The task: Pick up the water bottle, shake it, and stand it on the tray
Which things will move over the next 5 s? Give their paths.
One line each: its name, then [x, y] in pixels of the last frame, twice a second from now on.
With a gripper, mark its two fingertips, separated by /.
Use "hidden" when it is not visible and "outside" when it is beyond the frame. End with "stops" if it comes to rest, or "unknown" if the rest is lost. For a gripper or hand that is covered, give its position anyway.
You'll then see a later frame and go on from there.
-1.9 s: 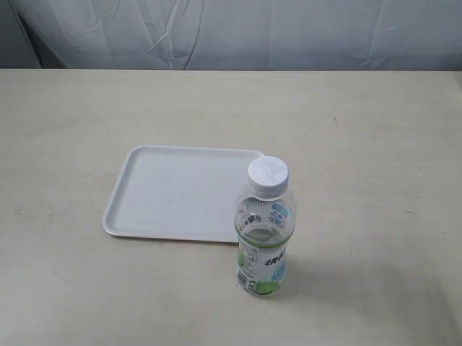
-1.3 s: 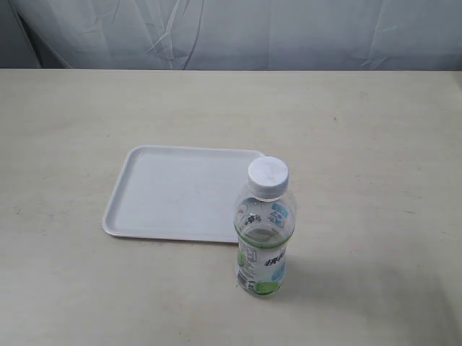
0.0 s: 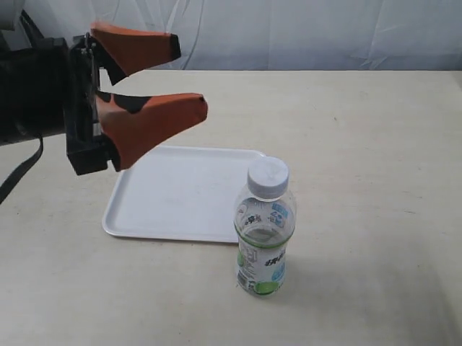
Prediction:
clear water bottle with white cap: [264, 227] [264, 227] [264, 227] [264, 227] [264, 227] [264, 227] [265, 223] [263, 216] [230, 55] [196, 81] [138, 108]
robot's left gripper: [185, 47]/[209, 104] [248, 100]/[269, 163] [283, 106]/[304, 170] [284, 133]/[304, 191] [289, 155]/[309, 212] [289, 171]/[307, 226] [286, 199]/[301, 250] [285, 213]/[297, 241] outside outside [188, 12]/[230, 22]

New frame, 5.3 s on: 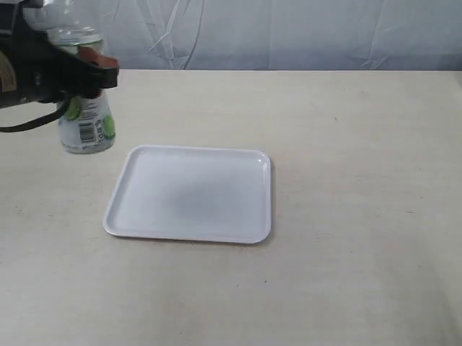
clear water bottle with white cap: [78, 72] [105, 86] [136, 88] [167, 89] [176, 108] [185, 128] [193, 144] [194, 144] [197, 147] [200, 155] [201, 157]
robot's left gripper: [80, 66]/[122, 69] [114, 82]/[154, 89] [115, 58]/[155, 65] [180, 84]/[210, 98] [200, 120]/[225, 136] [202, 126]/[226, 146] [203, 138]/[226, 159] [205, 139]/[228, 158] [206, 138]/[229, 157] [207, 145]/[237, 175] [209, 139]/[242, 173]

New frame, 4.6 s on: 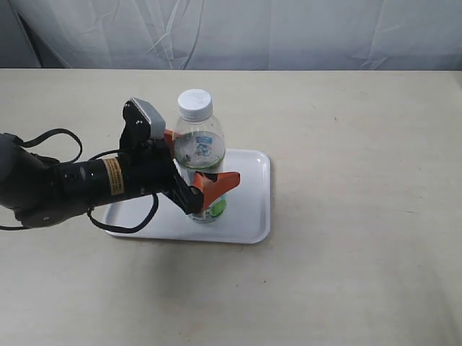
robot's left gripper: [206, 144]/[239, 177] [209, 136]/[242, 171] [204, 104]/[241, 143] [193, 61]/[236, 106] [185, 30]/[191, 38] [136, 9]/[136, 9] outside outside outside outside outside

